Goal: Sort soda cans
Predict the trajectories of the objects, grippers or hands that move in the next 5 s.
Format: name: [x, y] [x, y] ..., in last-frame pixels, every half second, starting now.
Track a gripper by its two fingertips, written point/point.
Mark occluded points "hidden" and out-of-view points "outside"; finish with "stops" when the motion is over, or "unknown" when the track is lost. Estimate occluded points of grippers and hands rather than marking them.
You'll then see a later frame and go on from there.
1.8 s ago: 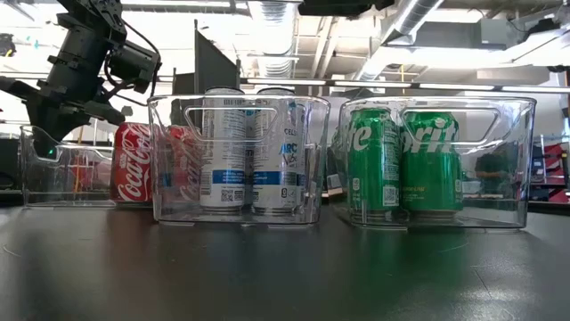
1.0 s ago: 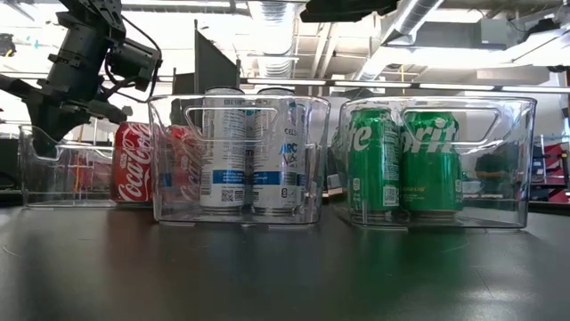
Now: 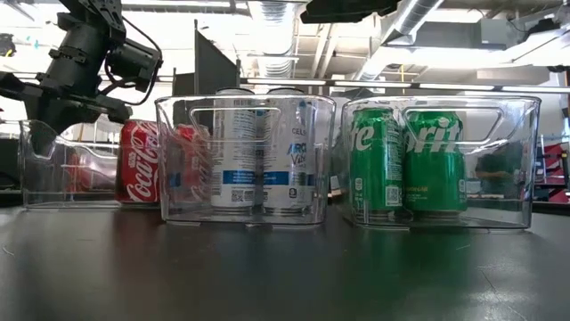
left gripper: [37, 153]/[42, 155] [38, 153]/[44, 155] [39, 152]/[50, 157] [48, 144]/[71, 153] [75, 117]/[94, 122] [103, 76]/[118, 76] [119, 46]/[133, 40] [120, 50]/[134, 45] [123, 63]/[133, 61] [119, 67]/[128, 65] [116, 71]/[123, 70]
right gripper: [300, 21]/[303, 15] [302, 26]/[305, 21] [302, 26]/[305, 21] [302, 31]/[305, 26] outside outside outside [80, 66]/[82, 61] [50, 30]/[53, 24] [50, 84]/[53, 77] [50, 137]/[53, 130]

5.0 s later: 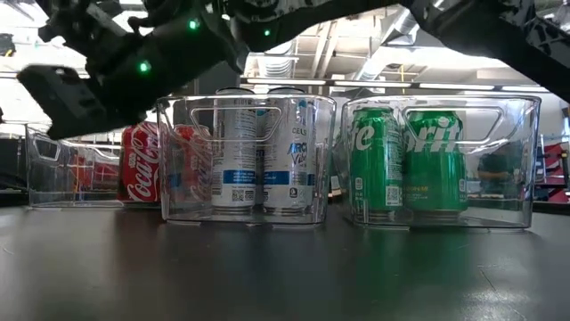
left gripper: [116, 71]/[123, 70] [114, 75]/[118, 73] [109, 84]/[113, 82] [101, 94]/[105, 92] [65, 119]/[71, 119] [25, 114]/[53, 115] [22, 115]/[59, 117] [14, 124]/[48, 126] [14, 145]/[35, 146] [21, 146]/[29, 146] [26, 145]/[33, 145]
right gripper: [50, 137]/[53, 130] [52, 34]/[55, 27] outside [238, 68]/[239, 63] [234, 65]/[236, 62] [240, 91]/[244, 90] stops

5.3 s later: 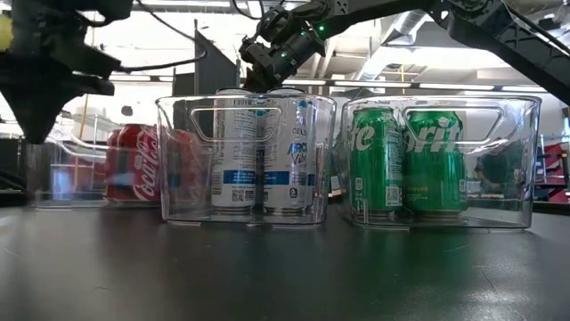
red Coca-Cola can: [137, 165] [154, 164] [163, 164] [173, 165] stops
red Coca-Cola can: [183, 167] [191, 167] [196, 167] [201, 167] stops
red Coca-Cola can: [124, 166] [126, 166] [131, 166] [136, 166] stops
left gripper: [32, 144]/[39, 144] [64, 142]/[71, 142] [81, 148]/[90, 148] [98, 154]/[109, 154] [101, 144]/[120, 147] [100, 128]/[120, 132] [99, 111]/[114, 115] [95, 102]/[105, 105] [79, 124]/[85, 125] [74, 138]/[79, 137] [86, 140]/[93, 140]

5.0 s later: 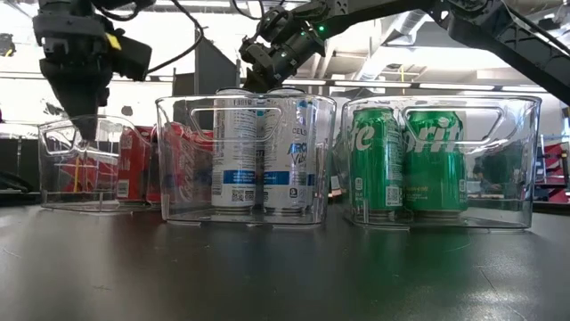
left gripper: [86, 140]/[93, 140] [101, 139]/[107, 138] [110, 143]/[115, 141] [102, 133]/[107, 132] [85, 132]/[90, 130] [65, 139]/[70, 136] [61, 151]/[66, 148] [66, 151]/[71, 148] [64, 134]/[70, 132] [99, 107]/[104, 105] [118, 100]/[122, 98]

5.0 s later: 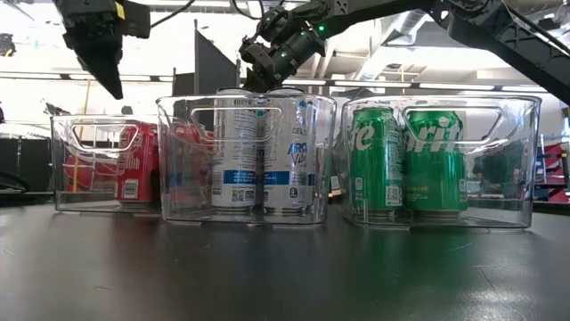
left gripper: [118, 100]/[122, 98] [134, 111]/[138, 108] [132, 131]/[139, 127] [131, 152]/[140, 145] [130, 168]/[141, 160] [130, 165]/[142, 158] [129, 162]/[142, 156] [136, 148]/[148, 144] [140, 92]/[147, 88] [139, 50]/[143, 47] [132, 42]/[136, 38]

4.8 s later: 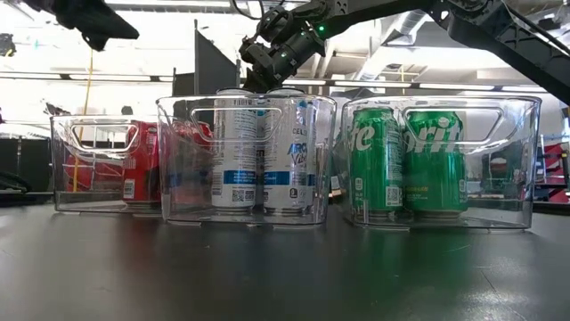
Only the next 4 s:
left gripper: [134, 39]/[139, 35] [127, 47]/[132, 42] [131, 65]/[136, 59] [134, 82]/[139, 76] stops

